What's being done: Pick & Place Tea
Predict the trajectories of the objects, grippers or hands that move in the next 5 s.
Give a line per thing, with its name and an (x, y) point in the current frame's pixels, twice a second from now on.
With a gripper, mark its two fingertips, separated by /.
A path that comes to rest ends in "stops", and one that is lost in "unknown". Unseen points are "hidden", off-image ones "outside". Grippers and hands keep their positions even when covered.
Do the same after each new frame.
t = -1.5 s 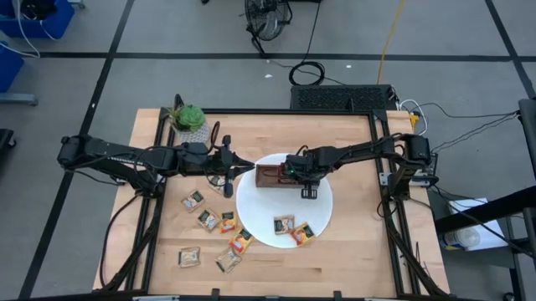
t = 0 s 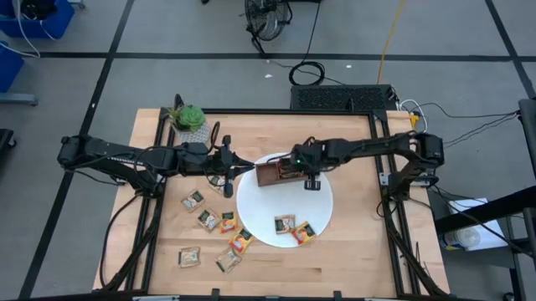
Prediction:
robot's right gripper: (305, 169)/(305, 169) (305, 177)/(305, 177) (304, 165)/(304, 165) (302, 166)/(302, 166) (300, 179)/(300, 179) (292, 220)/(292, 220) (302, 236)/(301, 227) (303, 255)/(301, 242) (300, 253)/(298, 241) (298, 243)/(297, 235) (298, 245)/(298, 245)

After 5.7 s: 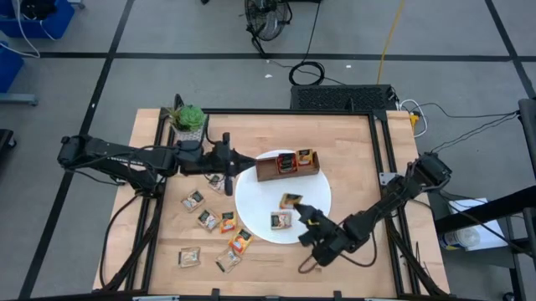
yellow tea packet: (291, 201) (279, 185) (278, 184) (278, 182) (277, 183) (275, 183) (273, 184) (264, 183) (263, 178) stops
robot's left gripper: (258, 160)/(258, 163) (266, 178)/(266, 179) (276, 183)/(275, 185) (275, 174)/(275, 182) (270, 169)/(271, 180) (274, 169)/(275, 180) (273, 176)/(273, 176) (261, 178)/(261, 178) (260, 177)/(260, 177) stops
robot's right gripper: (294, 204)/(294, 204) (283, 187)/(283, 187) (280, 183)/(280, 183) (281, 184)/(281, 184) (280, 184)/(280, 184) (279, 185)/(279, 185) (279, 185)/(279, 185) (277, 195)/(278, 191) (285, 171)/(287, 160) (278, 181)/(279, 169) (271, 178)/(271, 167)

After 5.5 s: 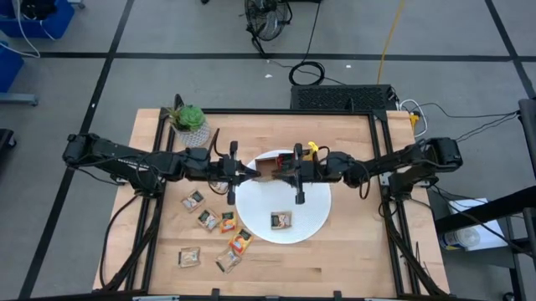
yellow tea packet: (265, 176) (284, 164) (297, 157) (302, 158) (307, 159) (309, 160) (306, 159) (304, 159) (301, 159) hidden hidden
robot's right gripper: (271, 174)/(271, 171) (281, 163)/(281, 163) (310, 149)/(310, 149) (312, 154)/(312, 154) (313, 160)/(313, 160) (314, 161)/(314, 161) (315, 161)/(315, 161) (311, 161)/(312, 159) (303, 150)/(305, 144) (303, 166)/(303, 166) (302, 167)/(302, 167)

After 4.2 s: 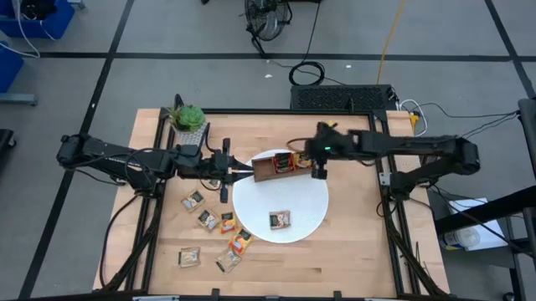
robot's left gripper: (256, 169)/(256, 173) (256, 171)/(255, 175) (255, 172)/(255, 176) (255, 173)/(254, 176) (255, 173)/(254, 176) (254, 173)/(254, 177) (248, 191)/(247, 195) (240, 236)/(239, 248) (232, 234)/(232, 244) (232, 224)/(233, 234) (233, 223)/(234, 233)
robot's right gripper: (304, 153)/(304, 150) (302, 167)/(302, 167) (301, 168)/(301, 168) (299, 162)/(299, 162) (297, 165)/(297, 165) (299, 161)/(299, 161) (292, 187)/(292, 187) (299, 189)/(299, 189) (300, 197)/(300, 197) stops

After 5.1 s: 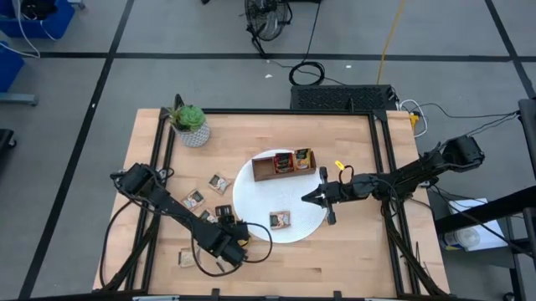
yellow tea packet: (228, 222) (227, 219) (232, 206) (262, 189) (277, 186) (278, 187) (278, 190) (277, 191) (278, 189) (278, 184) (279, 178)
robot's left gripper: (233, 223)/(234, 233) (231, 231)/(231, 232) (229, 215)/(229, 215) (268, 195)/(268, 195) (282, 192)/(282, 192) (283, 194)/(283, 194) (282, 195)/(282, 195) (282, 195)/(282, 195) (282, 195)/(282, 195) (282, 195)/(282, 195) (286, 208)/(284, 219)
robot's right gripper: (300, 199)/(300, 199) (300, 199)/(300, 199) (300, 196)/(300, 196) (299, 183)/(299, 183) (292, 183)/(291, 173) (284, 187)/(283, 178) (284, 185)/(284, 185) (285, 188)/(285, 187) (286, 191)/(284, 184) (284, 186)/(284, 186) (285, 175)/(285, 175)

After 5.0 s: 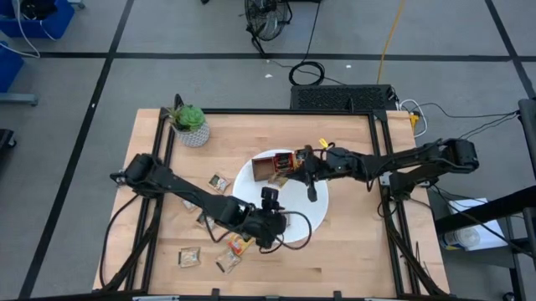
yellow tea packet: (279, 178) (302, 156) (307, 157) (305, 157) (303, 158) (301, 158) (301, 158) hidden hidden hidden hidden
robot's left gripper: (286, 208)/(284, 219) (280, 210)/(278, 226) (268, 193)/(268, 210) (264, 189)/(265, 205) stops
robot's right gripper: (285, 175)/(285, 175) (307, 151)/(307, 151) (307, 158)/(307, 158) (306, 162)/(306, 162) (305, 157)/(305, 156) (303, 153)/(304, 148) (303, 174)/(303, 174) (299, 165)/(299, 165) (300, 168)/(300, 168) (302, 169)/(302, 169) (303, 164)/(303, 164)

